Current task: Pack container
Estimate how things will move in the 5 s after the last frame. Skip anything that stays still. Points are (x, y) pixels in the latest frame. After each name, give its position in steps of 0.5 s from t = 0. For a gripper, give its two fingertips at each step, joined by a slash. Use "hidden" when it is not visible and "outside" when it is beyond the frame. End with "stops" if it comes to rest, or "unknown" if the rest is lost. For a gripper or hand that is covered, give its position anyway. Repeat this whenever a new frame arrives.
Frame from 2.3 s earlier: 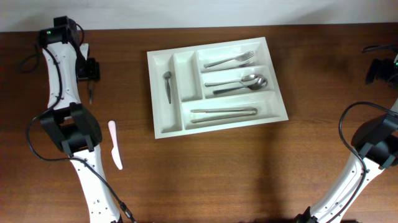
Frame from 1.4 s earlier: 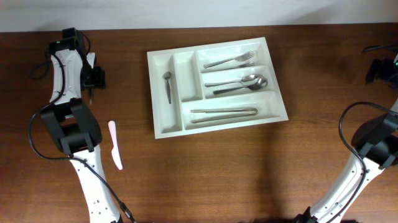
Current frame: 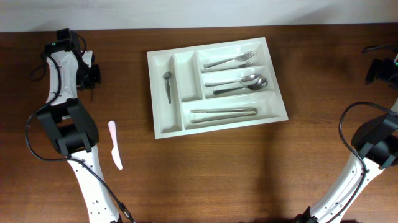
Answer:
small metal teaspoon: (91, 86) hidden hidden (157, 76) (159, 80) (167, 84) (170, 87) stops
robot's left gripper: (94, 87)/(94, 87) (98, 78)/(98, 78) (142, 72)/(142, 72) (161, 75)/(161, 75) (161, 80)/(161, 80) (170, 85)/(170, 85) (167, 85)/(174, 84) (138, 62)/(166, 58) (113, 48)/(147, 47) (78, 122)/(114, 113) (83, 149)/(116, 137)

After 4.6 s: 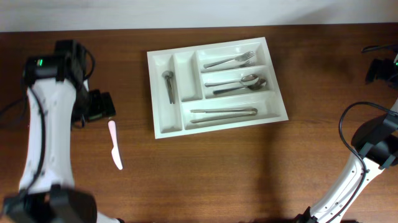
pale pink plastic knife: (115, 145) (115, 145) (115, 145) (115, 145) (115, 145) (115, 145) (115, 145) (115, 139) (116, 130) (116, 122) (133, 73)
robot's left gripper: (74, 129)/(109, 118) (85, 149)/(117, 137) (98, 148)/(126, 134) (103, 146)/(130, 134) (102, 148)/(130, 138) (104, 147)/(131, 138) (104, 146)/(132, 138) (111, 144)/(127, 140) (119, 142)/(121, 142) (117, 130)/(119, 129) (130, 59)/(132, 59)

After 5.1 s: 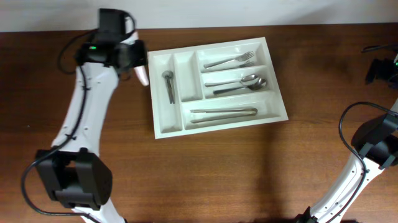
pale pink plastic knife: (137, 61) (184, 59) (186, 74) (186, 75) (188, 79) stops
robot's left gripper: (142, 53)/(144, 53) (182, 52)/(184, 52) (184, 66)/(186, 66) (184, 67)/(186, 67) (184, 73)/(187, 72) (182, 69)/(193, 69) (161, 35)/(192, 37) (85, 37)/(128, 35) (59, 103)/(111, 102) (57, 168)/(102, 161) (93, 172)/(128, 160)

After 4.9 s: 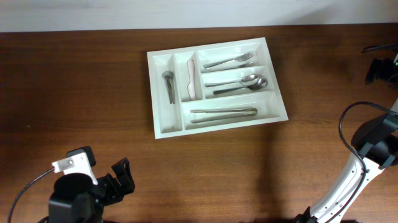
robot's left gripper: (93, 171)/(128, 159) (105, 147)/(139, 143) (119, 138)/(151, 144) (109, 137)/(143, 142) (109, 140)/(143, 144) stops
robot's right gripper: (368, 82)/outside (368, 82)/outside (368, 82)/outside (368, 82)/outside (368, 83)/outside (368, 83)/outside (368, 83)/outside (368, 83)/outside (371, 78)/outside outside (360, 76)/outside

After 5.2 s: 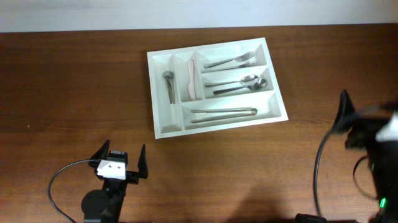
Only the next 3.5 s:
robot's right gripper: (343, 91)/(394, 92) (326, 127)/(383, 119) (311, 136)/(363, 131) (303, 135)/(352, 131) (294, 132)/(337, 127) (281, 133)/(317, 128) (277, 138)/(311, 133) (277, 138)/(311, 133)

